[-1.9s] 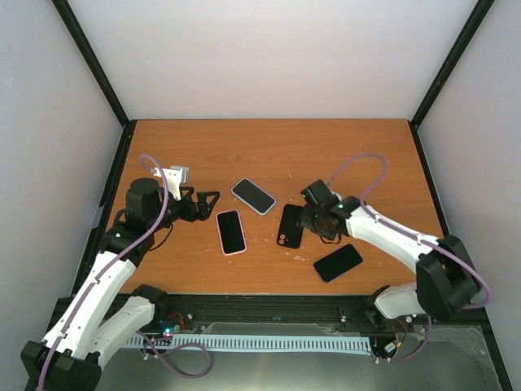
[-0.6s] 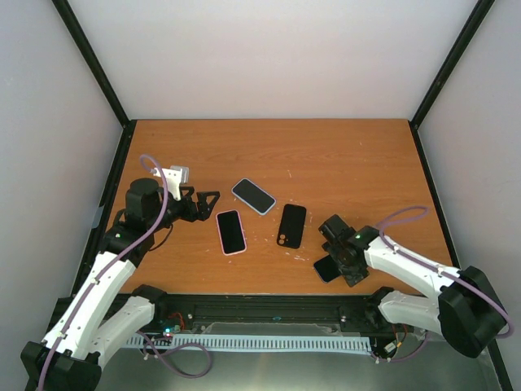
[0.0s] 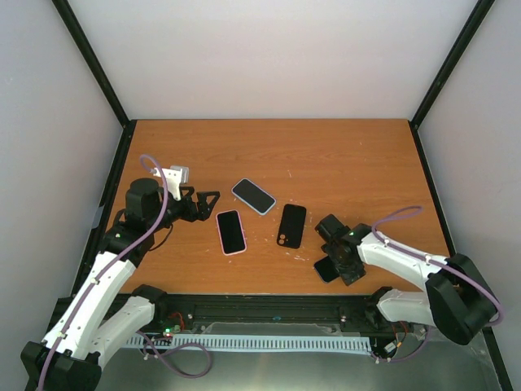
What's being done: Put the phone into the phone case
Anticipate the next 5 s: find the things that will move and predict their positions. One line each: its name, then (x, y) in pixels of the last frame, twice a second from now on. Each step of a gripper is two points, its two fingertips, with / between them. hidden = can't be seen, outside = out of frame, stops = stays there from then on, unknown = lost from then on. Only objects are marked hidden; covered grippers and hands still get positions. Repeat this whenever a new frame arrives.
dark blue phone: (338, 263) (338, 263) (337, 262) (332, 252) (318, 234) (299, 223) (293, 221) (294, 225) stops
robot's left gripper: (194, 189)/(219, 194) (194, 189)/(219, 194) (188, 189)/(215, 192) (188, 188)/(215, 192) (188, 189)/(215, 192) (188, 189)/(215, 192) (188, 189)/(215, 192) (190, 189)/(216, 192) (194, 190)/(219, 192) (202, 196)/(225, 195) (214, 198)/(232, 195)
robot's right gripper: (332, 252)/(349, 276) (332, 252)/(348, 275) (333, 252)/(349, 272) (326, 243)/(344, 256) (310, 225)/(330, 235) (288, 215)/(307, 223) (280, 210)/(300, 215) (281, 218)/(301, 222) (284, 219)/(306, 226) (287, 213)/(310, 222) (300, 212)/(317, 220)

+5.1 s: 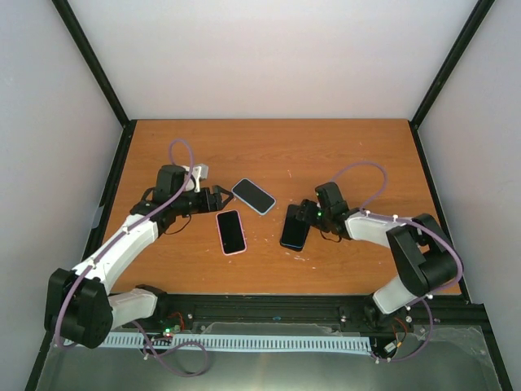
dark blue phone: (296, 227) (284, 225) (283, 225) (281, 226) (280, 227) (279, 228) (279, 228) (279, 228) (280, 227) (282, 234) (282, 235)
black phone case: (294, 226) (286, 226) (285, 226) (284, 227) (282, 229) (282, 230) (281, 229) (281, 229) (280, 229) (282, 235) (282, 235)
robot's left gripper: (215, 198)/(232, 196) (220, 201)/(234, 198) (243, 209)/(253, 205) (251, 211)/(261, 207) (259, 215)/(267, 212) (261, 215)/(268, 212) (265, 212)/(269, 211) (269, 209)/(271, 208) (270, 209)/(272, 209) (270, 216)/(273, 216) (265, 220)/(273, 218)
robot's right gripper: (296, 210)/(313, 218) (281, 210)/(294, 214) (292, 224)/(301, 226) (290, 225)/(296, 227) (291, 238)/(295, 239) (292, 224)/(299, 226) (289, 223)/(294, 225) (285, 220)/(290, 222) (286, 221)/(290, 222) (288, 231)/(293, 233) (289, 233)/(296, 236)

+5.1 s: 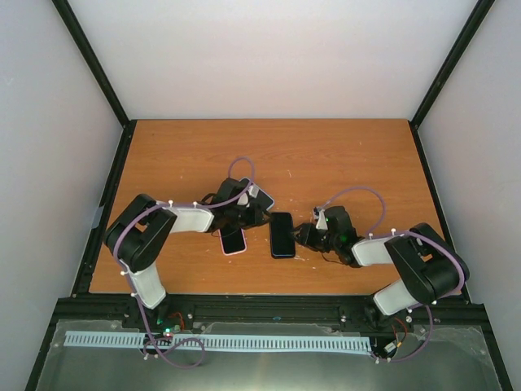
dark blue phone: (282, 235) (280, 235) (278, 235) (275, 235) (273, 234) (273, 234) (273, 234) (273, 232) (275, 223) (275, 211) (273, 208)
black phone case: (282, 235) (280, 235) (278, 235) (275, 235) (273, 235) (273, 235) (273, 235) (273, 233) (275, 224) (275, 212) (273, 209)
robot's left gripper: (265, 221)/(273, 219) (266, 229)/(271, 227) (267, 231)/(270, 230) (265, 231)/(270, 229) (264, 231)/(270, 229) (263, 231)/(270, 229) (263, 231)/(270, 229) (260, 228)/(271, 225) (246, 198)/(260, 194) (255, 207)/(260, 204) (263, 212)/(264, 209)
robot's right gripper: (288, 233)/(295, 236) (284, 229)/(292, 234) (283, 227)/(289, 233) (280, 227)/(286, 233) (276, 227)/(281, 232) (278, 230)/(280, 231) (277, 230)/(280, 231) (278, 230)/(279, 231) (280, 217)/(281, 218) (283, 206)/(283, 208) (279, 203)/(280, 204)

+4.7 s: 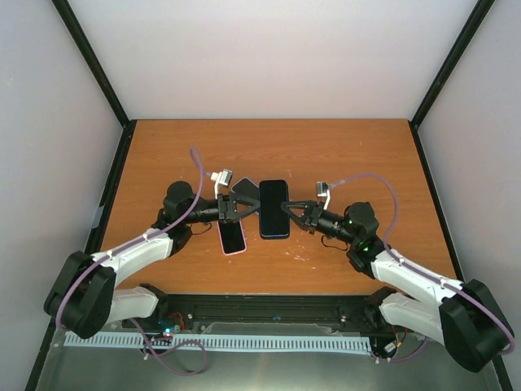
dark blue phone: (274, 209) (272, 208) (273, 212) (275, 208) (278, 199) (280, 201) (278, 217) (279, 221) (278, 222) (277, 223) (275, 217)
black phone case: (274, 209) (272, 209) (273, 213) (275, 209) (278, 200) (280, 202) (278, 218) (279, 222) (278, 223) (277, 224) (275, 217)
robot's left gripper: (259, 207)/(260, 204) (264, 211)/(265, 210) (265, 214)/(265, 213) (265, 215)/(265, 213) (266, 219)/(266, 218) (267, 221)/(267, 221) (267, 214)/(267, 215) (266, 204)/(264, 204) stops
robot's right gripper: (282, 205)/(282, 206) (280, 204)/(280, 206) (281, 208)/(281, 210) (283, 201)/(284, 203) (286, 194)/(287, 196) (284, 198)/(284, 200) (282, 214)/(282, 215) (283, 218)/(283, 218) (283, 218)/(283, 218) (281, 219)/(281, 219) (279, 210)/(279, 209)

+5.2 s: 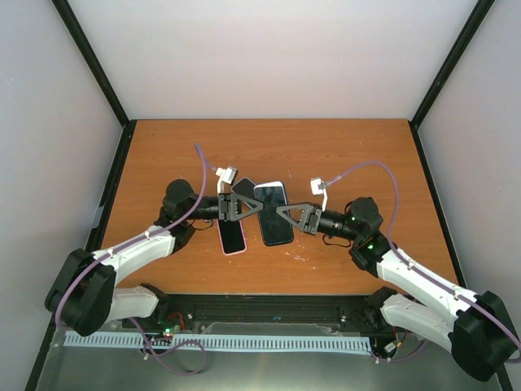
dark blue phone: (274, 213) (269, 229) (268, 236) (268, 236) (270, 219) (270, 207) (267, 208) (266, 214) (267, 218) (268, 220) (270, 221)
black phone case: (274, 214) (269, 229) (268, 237) (268, 236) (270, 219) (270, 208) (267, 209) (266, 215) (267, 218) stops
robot's left gripper: (263, 205)/(262, 204) (257, 205)/(256, 208) (256, 215)/(255, 215) (257, 214)/(257, 213) (255, 197)/(256, 196) (252, 187)/(252, 185) (248, 184)/(248, 182) (245, 195)/(244, 192) (248, 202)/(247, 200) stops
robot's right gripper: (277, 209)/(278, 209) (272, 225)/(272, 224) (270, 232)/(270, 230) (265, 225)/(265, 224) (275, 221)/(275, 222) (283, 211)/(282, 212) (280, 207)/(280, 209) (282, 210)/(281, 211) stops

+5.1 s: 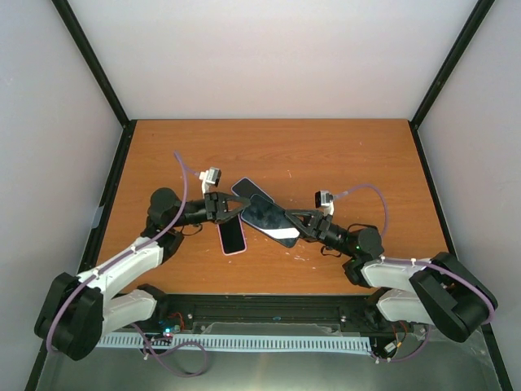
dark blue phone: (270, 221) (271, 220) (271, 220) (272, 219) (272, 218) (274, 215) (274, 217) (276, 219) (275, 225) (274, 232) (274, 233)
black phone case: (270, 221) (271, 220) (271, 220) (272, 219) (272, 218) (274, 216) (274, 217) (276, 219) (275, 225) (274, 232) (274, 233)
robot's left gripper: (250, 201)/(249, 200) (250, 199)/(251, 198) (250, 199)/(252, 196) (252, 198)/(253, 197) (249, 201)/(255, 195) (248, 205)/(252, 199) (251, 206)/(251, 205) (253, 202)/(254, 202) (254, 206)/(255, 206) (254, 212)/(254, 212) (254, 214)/(254, 214)
robot's right gripper: (285, 212)/(283, 214) (283, 215)/(282, 216) (284, 215)/(283, 216) (283, 215)/(283, 216) (285, 213)/(284, 214) (286, 211)/(285, 212) (286, 211)/(284, 213) (285, 217)/(283, 221) (292, 210)/(297, 203) (275, 213)/(282, 207) (270, 213)/(273, 210)

